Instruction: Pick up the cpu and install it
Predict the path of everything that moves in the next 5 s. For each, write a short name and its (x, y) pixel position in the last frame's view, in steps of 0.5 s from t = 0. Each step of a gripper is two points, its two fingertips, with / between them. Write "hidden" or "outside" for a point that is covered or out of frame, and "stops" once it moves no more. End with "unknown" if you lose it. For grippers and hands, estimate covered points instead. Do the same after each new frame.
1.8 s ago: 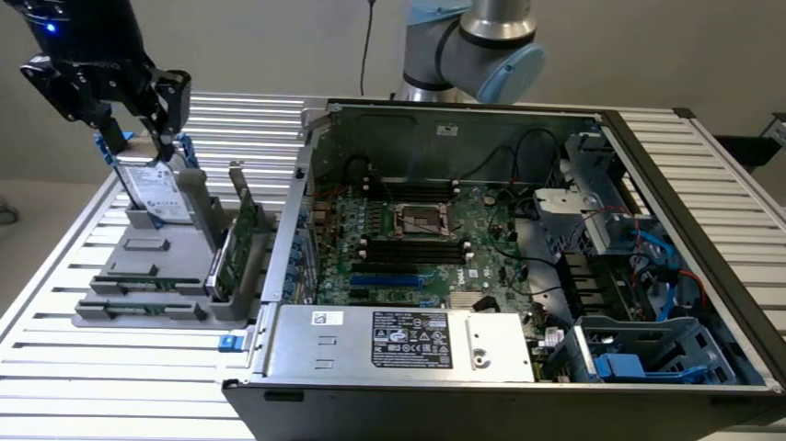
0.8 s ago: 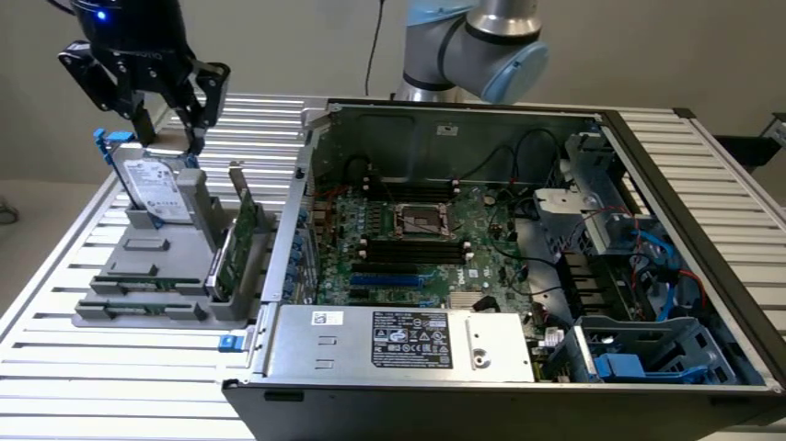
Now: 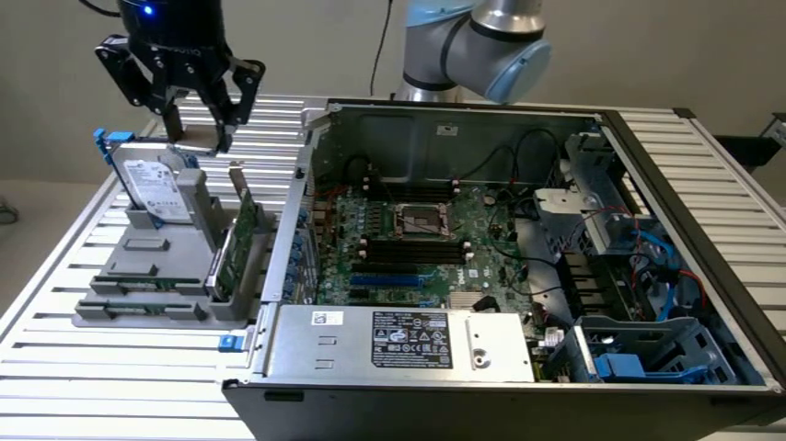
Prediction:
silver CPU chip: (196, 140) (216, 138) (236, 137) (254, 135) (279, 133) (296, 131) (316, 130) (336, 129) (357, 128) (378, 127) (399, 127)
gripper: (227, 147)/(184, 140) (245, 147)/(202, 139) (263, 146)/(220, 137) (282, 144)/(239, 135) (301, 143)/(259, 134) (321, 141)/(278, 132) (341, 140)/(299, 130) (361, 138)/(319, 128) (381, 138)/(339, 127) (401, 137)/(360, 126) (422, 137)/(381, 126)

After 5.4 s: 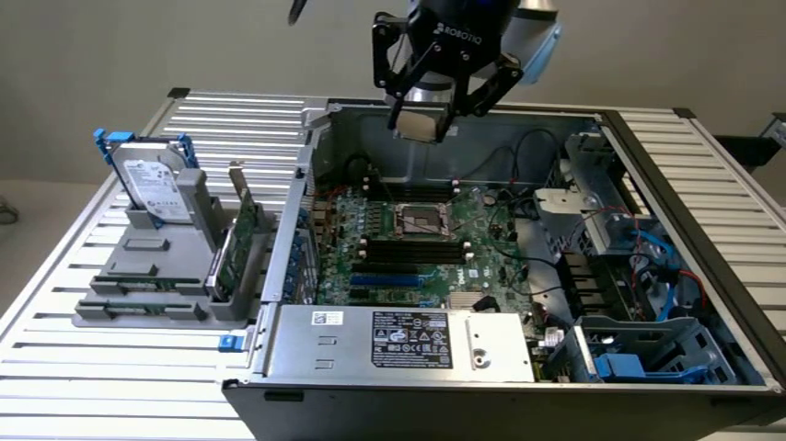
silver CPU chip: (416, 126) (416, 125) (417, 123) (419, 122) (425, 122) (430, 123) (432, 127) (433, 132) (432, 137) (431, 142) (430, 147)
gripper: (434, 137)/(394, 126) (434, 135)/(395, 125) (433, 133)/(395, 123) (434, 131)/(398, 122) (440, 131)/(404, 123) (446, 131)/(410, 126) (449, 134)/(413, 129) (448, 139)/(413, 134) (447, 143)/(412, 139) (446, 148)/(411, 144) (445, 153)/(411, 149)

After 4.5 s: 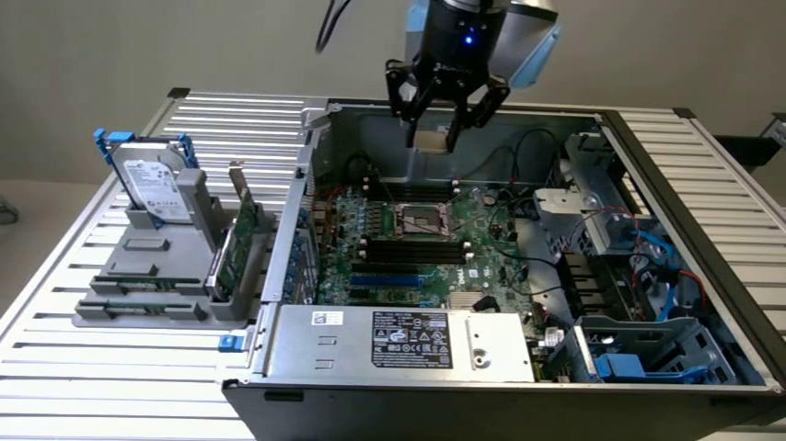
silver CPU chip: (431, 142) (430, 147) (428, 151) (428, 156) (428, 160) (428, 163) (429, 165) stops
gripper: (446, 148)/(411, 144) (445, 153)/(411, 149) (444, 158)/(410, 154) (443, 162)/(410, 159) (442, 167)/(409, 164) (442, 172)/(410, 168) stops

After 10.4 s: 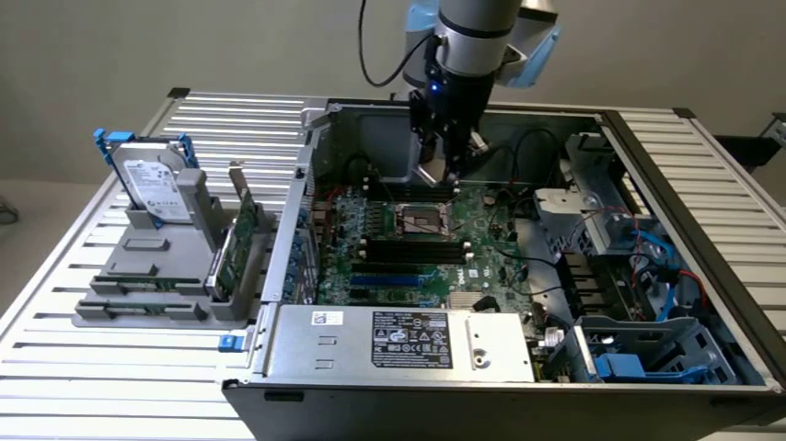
silver CPU chip: (435, 172) (435, 173) (437, 176) (437, 178) (437, 180) (436, 182) (435, 184) (434, 186) stops
gripper: (446, 184)/(427, 164) (446, 186)/(429, 166) (445, 190)/(431, 168) (444, 193)/(432, 171) (443, 194)/(432, 172) (441, 195)/(433, 173) (436, 197)/(428, 175) (431, 201)/(424, 178) (430, 203)/(425, 180) stops

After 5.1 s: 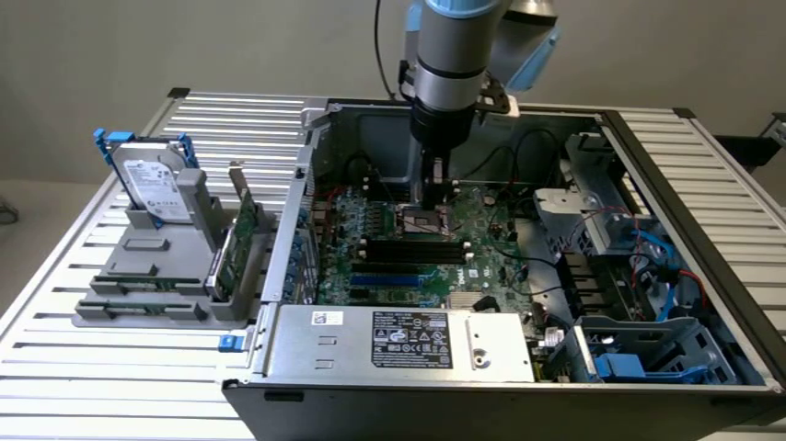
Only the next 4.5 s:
silver CPU chip: (432, 192) (430, 195) (428, 198) (425, 202) (423, 204) (422, 206) (422, 208) stops
gripper: (428, 207)/(428, 184) (425, 209)/(426, 186) (421, 211)/(422, 189) (419, 214)/(420, 192) (421, 216)/(422, 194) (421, 219)/(422, 197) (422, 222)/(422, 200) stops

